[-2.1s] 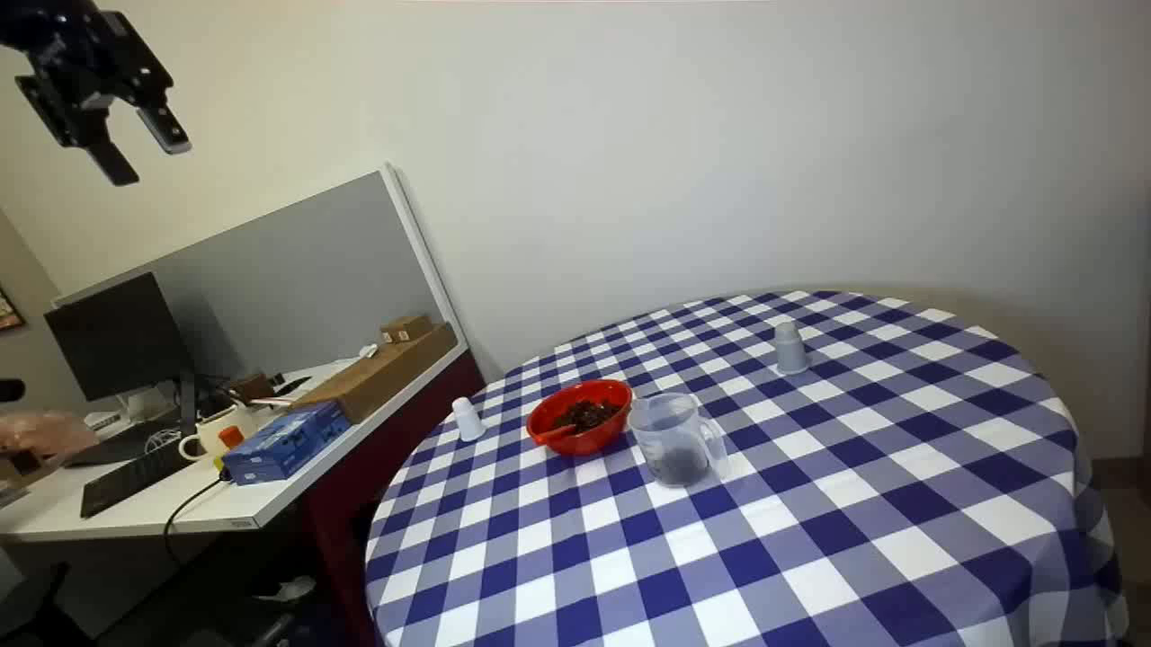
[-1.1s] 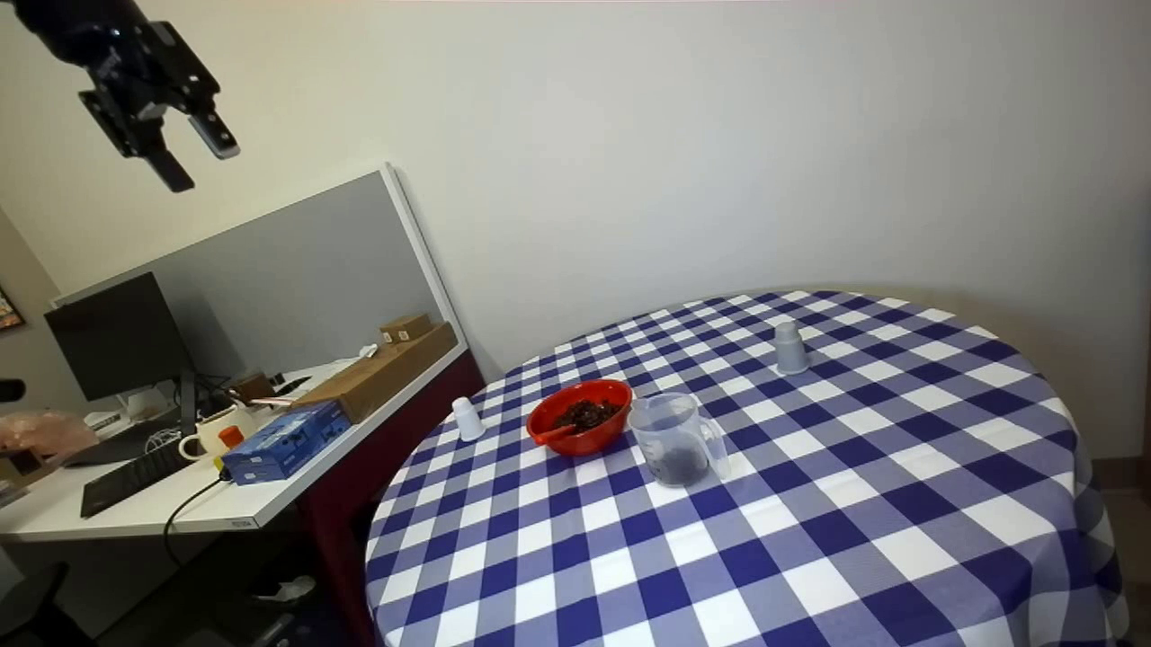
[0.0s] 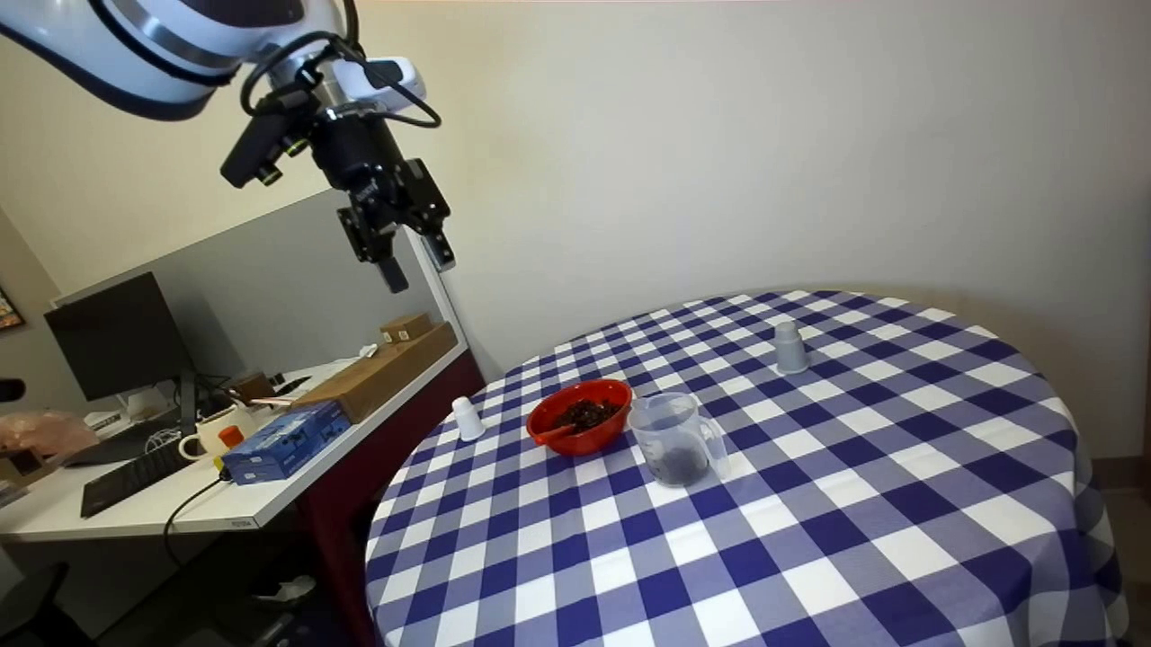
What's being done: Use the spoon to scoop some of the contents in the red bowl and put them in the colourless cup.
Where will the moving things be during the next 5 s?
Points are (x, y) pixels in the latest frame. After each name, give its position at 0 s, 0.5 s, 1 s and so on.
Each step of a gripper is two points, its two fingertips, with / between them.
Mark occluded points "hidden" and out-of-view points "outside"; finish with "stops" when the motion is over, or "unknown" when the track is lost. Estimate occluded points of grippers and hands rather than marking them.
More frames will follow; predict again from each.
metal spoon with red handle: (567, 428) (567, 428) (567, 428) (567, 428) (567, 428) (567, 428) (567, 428) (567, 428) (567, 427) (564, 420) (556, 401)
gripper: (445, 271)/(402, 291) (498, 314)/(454, 326) (525, 348)/(480, 357) (538, 386)/(492, 392) (548, 415)/(501, 421) (561, 422)/(514, 427) (569, 428)/(521, 434) (562, 441)/(527, 445) (553, 446)/(542, 447) (551, 442)/(541, 444) (539, 416)/(529, 418)

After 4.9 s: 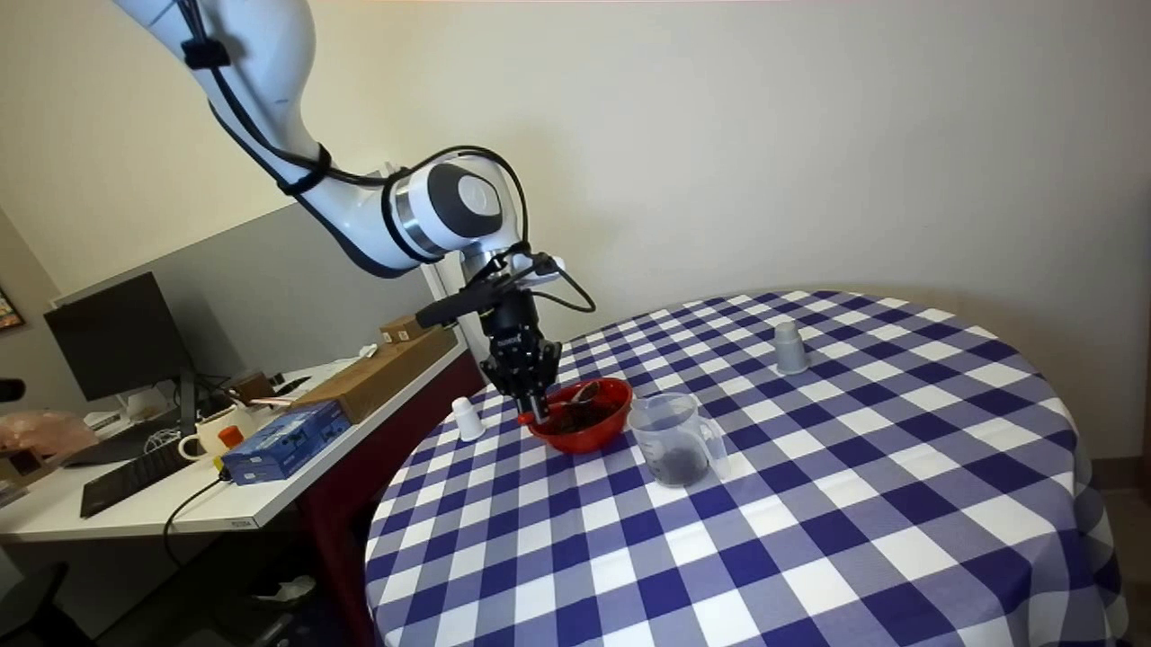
metal spoon with red handle: (559, 406) (546, 385) (532, 370) (530, 366) (552, 369) (575, 374) (583, 386) (593, 395) (606, 395) (617, 398) (628, 391)
gripper: (542, 424)/(532, 425) (529, 402)/(519, 404) (513, 388)/(503, 390) (503, 379)/(492, 381) (520, 393)/(509, 396) (549, 395)/(537, 399) (555, 402)/(543, 408) (565, 425)/(553, 431) (581, 419)/(570, 425) (598, 413)/(587, 422) (611, 409)/(599, 420)

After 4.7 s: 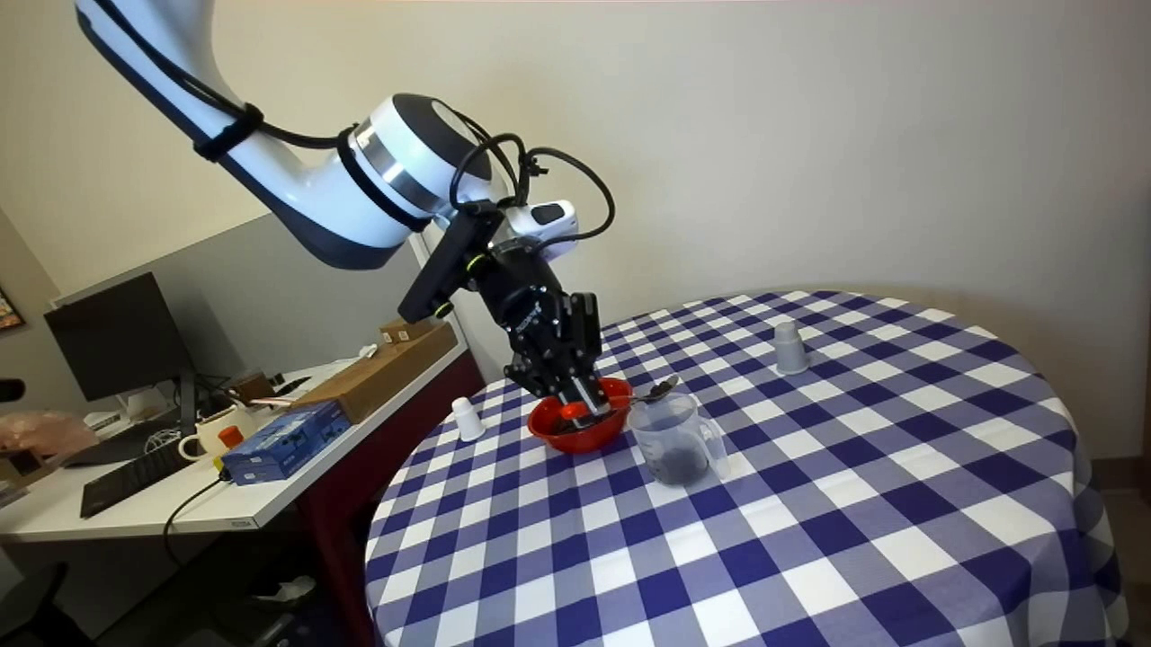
metal spoon with red handle: (621, 401) (635, 383) (649, 365) (643, 365) (581, 347) (536, 349) (530, 387) (541, 415) (554, 422) stops
gripper: (602, 416)/(590, 425) (623, 397)/(611, 409) (641, 370)/(630, 386) (645, 358)/(636, 376) (567, 361)/(557, 374) (515, 352)/(506, 361) (512, 402)/(503, 409) (523, 430)/(514, 437) (536, 435)/(527, 439) (536, 436)/(526, 439) (541, 423)/(513, 430)

